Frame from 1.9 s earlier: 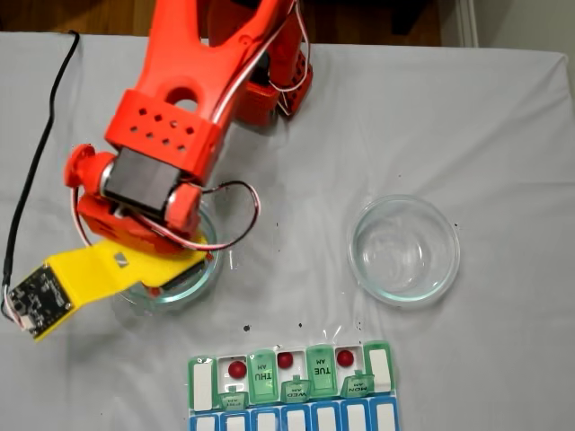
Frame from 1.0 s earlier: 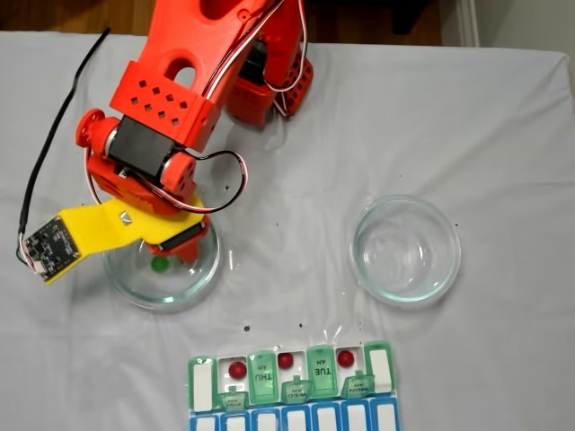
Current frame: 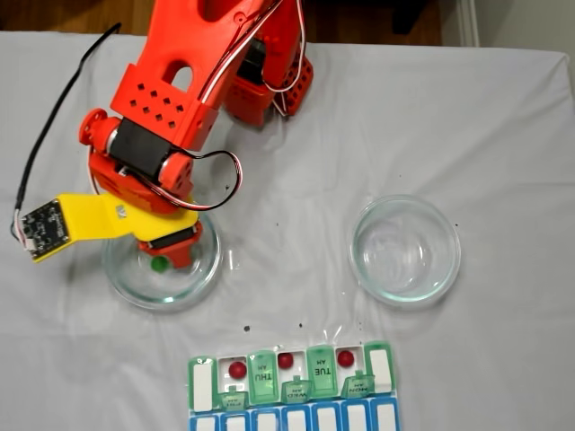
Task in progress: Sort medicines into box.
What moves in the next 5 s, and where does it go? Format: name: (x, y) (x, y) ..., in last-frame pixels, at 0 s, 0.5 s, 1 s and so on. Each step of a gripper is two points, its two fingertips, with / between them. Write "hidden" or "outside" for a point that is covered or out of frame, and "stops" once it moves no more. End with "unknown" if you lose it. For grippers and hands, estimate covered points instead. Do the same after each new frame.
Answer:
green pill ball: hidden hidden hidden hidden hidden (177, 257) (236, 296) (309, 336) (336, 338) (342, 346) (349, 347)
gripper: (169, 232)/(180, 262) (171, 234)/(181, 262) (177, 237)/(187, 262) (177, 239)/(187, 263) (181, 238)/(185, 247) (177, 249)/(182, 258) (210, 314)/(215, 322) (320, 345)/(327, 352) (333, 340)/(340, 347) (339, 350)/(346, 356) (349, 350)/(354, 357)

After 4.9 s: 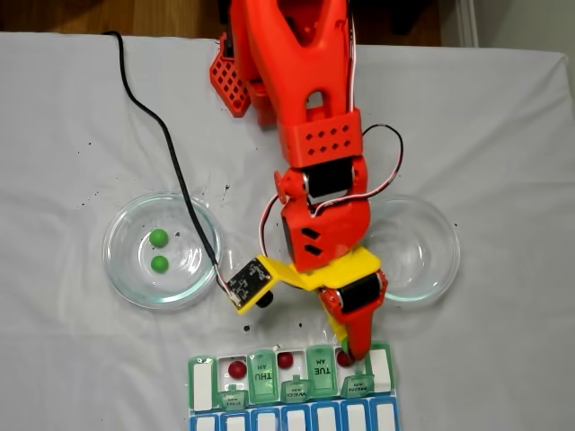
green pill ball: (349, 345) (349, 354) (349, 364) (348, 370) (344, 370) stops
gripper: (348, 348)/(354, 355) (351, 359)/(356, 366) (350, 363)/(355, 370) (348, 361)/(363, 382) (320, 351)/(320, 352) (250, 298)/(250, 298) (161, 271)/(161, 272) (146, 247)/(146, 247) (146, 229)/(163, 236) (147, 231)/(173, 242) (145, 238)/(173, 247)

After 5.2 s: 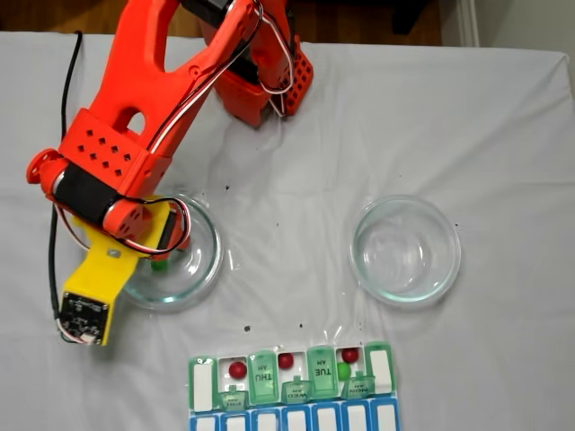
gripper: (148, 236)/(175, 244) (153, 235)/(180, 241) (153, 236)/(183, 243) (154, 235)/(182, 243) (154, 235)/(177, 241) (154, 235)/(165, 238) (161, 223)/(171, 226) (133, 276)/(142, 284) (248, 357)/(253, 366) (293, 368)/(298, 376) (300, 371)/(306, 379)

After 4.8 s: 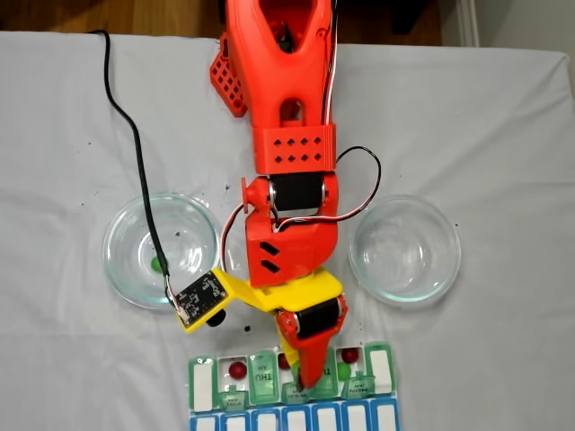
gripper: (300, 375)/(306, 383) (297, 374)/(303, 381) (281, 349)/(284, 358) (280, 343)/(282, 352) (280, 357)/(282, 366) (281, 361)/(283, 370) (284, 365)/(287, 374) (293, 367)/(296, 376) (292, 376)/(296, 384) (296, 374)/(307, 395) (284, 346)/(285, 349)

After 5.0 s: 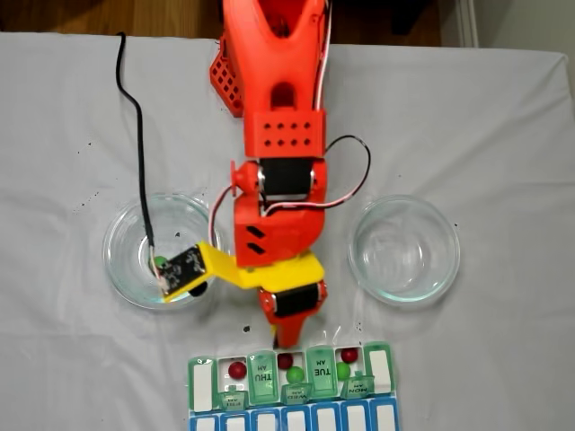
green pill ball: (159, 264) hidden hidden hidden hidden hidden hidden hidden (144, 268) hidden hidden
gripper: (284, 346)/(285, 349) (232, 307)/(232, 307) (185, 281)/(185, 281) (179, 265)/(180, 267) (168, 257)/(171, 280) (161, 259)/(166, 281) (161, 248)/(166, 269) (157, 250)/(165, 279) (136, 246)/(156, 271) (135, 264)/(152, 289) (132, 272)/(143, 289)

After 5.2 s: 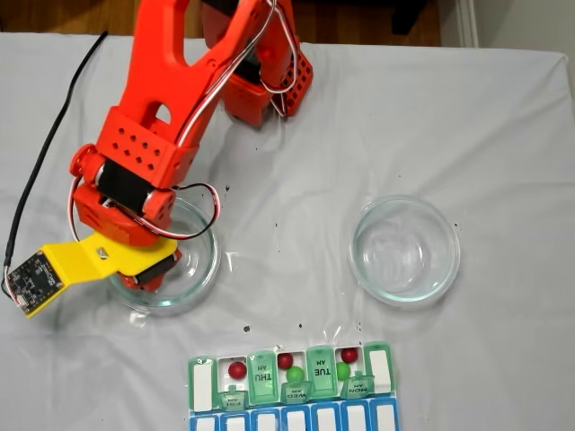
green pill ball: hidden hidden (175, 267) hidden hidden (231, 374) (228, 382) stops
gripper: (134, 273)/(140, 282) (142, 269)/(147, 276) (165, 264)/(169, 272) (197, 318)/(201, 326) (218, 358)/(221, 367) (233, 376)/(236, 385) (234, 378)/(244, 407) (206, 351)/(206, 352) (279, 362)/(279, 362) (383, 392)/(383, 392) (398, 412)/(398, 412)

